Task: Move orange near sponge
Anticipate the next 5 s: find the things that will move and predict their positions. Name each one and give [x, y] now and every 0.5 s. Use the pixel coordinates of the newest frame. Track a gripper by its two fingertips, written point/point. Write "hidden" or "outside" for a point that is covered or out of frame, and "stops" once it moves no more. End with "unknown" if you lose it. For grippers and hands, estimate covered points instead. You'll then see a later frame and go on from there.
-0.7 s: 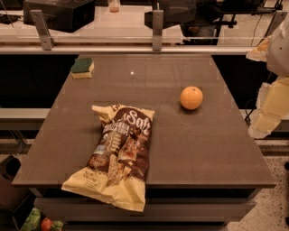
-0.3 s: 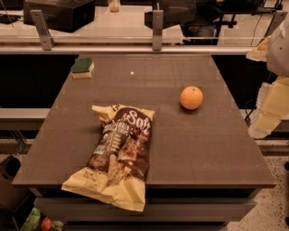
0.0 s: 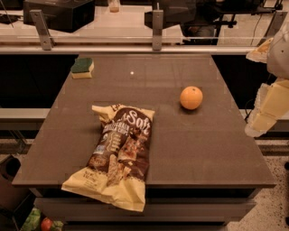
robot gripper: [250, 132]/[248, 56] [241, 131]/[247, 60] [225, 125]/[236, 62] [207, 117]/[220, 63] [194, 115]/[210, 66] [188, 116]/[204, 70] [185, 114]/[198, 75] [182, 111]/[192, 81] [179, 107]/[186, 88] [178, 106]/[185, 88] [176, 104]/[183, 86]

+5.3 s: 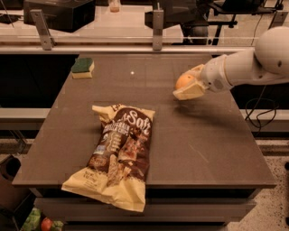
orange: [186, 85] [182, 66] [171, 55] [156, 49] [139, 51] [124, 54] [117, 60] [112, 64] [107, 65] [106, 67] [105, 68]
robot gripper: [175, 94]/[182, 76] [170, 76]/[177, 58] [159, 65]/[166, 48] [145, 59]/[153, 43] [129, 60]/[136, 44] [115, 64]/[121, 48] [109, 69]/[115, 53] [104, 73]/[110, 57] [99, 74]/[106, 58] [98, 76]/[104, 60] [97, 78]/[103, 61]

